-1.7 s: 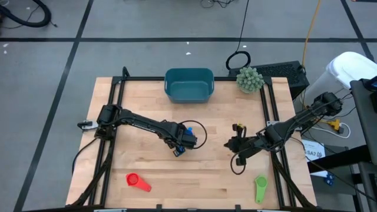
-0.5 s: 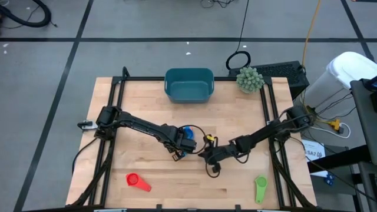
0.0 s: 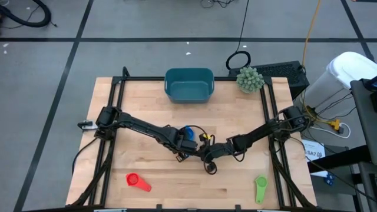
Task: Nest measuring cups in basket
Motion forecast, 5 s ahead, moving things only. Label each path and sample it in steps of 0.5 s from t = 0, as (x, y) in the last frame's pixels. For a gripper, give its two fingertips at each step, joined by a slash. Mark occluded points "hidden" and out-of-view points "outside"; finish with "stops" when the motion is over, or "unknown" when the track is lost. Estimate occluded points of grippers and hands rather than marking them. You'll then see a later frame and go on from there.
robot's right gripper: (192, 153)/(192, 153) (194, 151)/(194, 151) (197, 148)/(197, 148) (196, 146)/(196, 146) (190, 149)/(190, 149) (191, 150)/(191, 150) (198, 146)/(198, 146) (197, 146)/(197, 146) (195, 145)/(195, 145) stops

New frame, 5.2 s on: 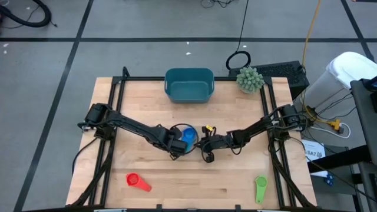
robot's left gripper: (169, 141)/(171, 143) (176, 144)/(176, 144) (180, 145)/(180, 145) (181, 145)/(181, 145) (171, 144)/(171, 144) (159, 160)/(159, 160) (142, 180)/(142, 180) (125, 184)/(126, 185) (117, 181)/(129, 187) (124, 185)/(136, 188) (123, 175)/(135, 178)
robot's right gripper: (193, 145)/(193, 145) (193, 145)/(193, 145) (192, 145)/(192, 145) (188, 147)/(188, 147) (194, 150)/(194, 150) (209, 144)/(209, 144) (232, 149)/(232, 149) stops

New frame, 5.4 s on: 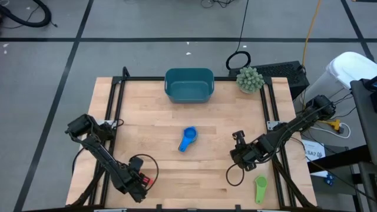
red measuring cup: (140, 179) (138, 182) (145, 180) (155, 167) (165, 155) (174, 132) (183, 135) (184, 135) stops
robot's left gripper: (127, 171)/(136, 176) (126, 174)/(133, 178) (132, 174)/(134, 175) (140, 166)/(141, 167) (159, 144)/(159, 145) (178, 119)/(177, 121) (188, 122)/(187, 124) (189, 124)/(188, 125) (190, 126)/(190, 127) (191, 123)/(189, 128) (193, 120)/(190, 127)

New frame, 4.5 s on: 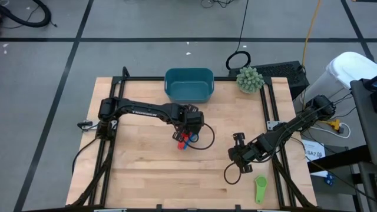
green measuring cup: (260, 188) (260, 188) (260, 188) (260, 188) (260, 188) (260, 188) (260, 188) (255, 187) (235, 178) (210, 151) (195, 138)
robot's left gripper: (191, 123)/(189, 128) (193, 120)/(190, 127) (191, 117)/(189, 122) (189, 128)/(189, 134) (187, 135)/(188, 142) (185, 141)/(185, 148) (184, 146)/(184, 153) (182, 147)/(183, 154) (180, 149)/(181, 156) (178, 149)/(178, 156) (171, 151)/(172, 158)
robot's right gripper: (232, 155)/(232, 155) (232, 156)/(232, 156) (233, 156)/(233, 156) (261, 169)/(261, 169) (261, 182)/(261, 181) (258, 183)/(256, 175) (259, 182)/(258, 176) (257, 178)/(257, 176) (236, 169)/(236, 169) (206, 139)/(206, 139) (193, 128)/(193, 128)

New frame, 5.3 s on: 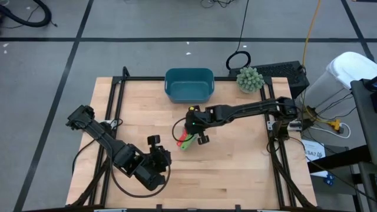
robot's left gripper: (171, 153)/(172, 160) (172, 150)/(173, 157) (172, 150)/(173, 157) (172, 150)/(173, 157) (172, 150)/(173, 157) (171, 145)/(174, 151) (181, 137)/(185, 142) (186, 133)/(193, 142) (182, 132)/(190, 139) (182, 136)/(191, 145) (180, 137)/(191, 147)
robot's right gripper: (190, 128)/(190, 128) (188, 125)/(188, 125) (189, 127)/(189, 127) (189, 127)/(189, 127) (189, 129)/(188, 126) (193, 122)/(192, 116) (214, 129)/(214, 122) (225, 136)/(226, 130) (228, 142)/(228, 136) stops

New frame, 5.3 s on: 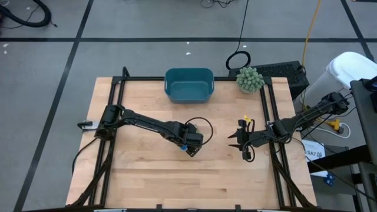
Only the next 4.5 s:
robot's left gripper: (181, 136)/(191, 147) (180, 136)/(190, 146) (180, 136)/(190, 146) (182, 138)/(188, 143) (182, 138)/(188, 144) (182, 140)/(187, 145) (182, 140)/(187, 145) (181, 139)/(185, 143) (182, 134)/(186, 139) (183, 120)/(186, 125)

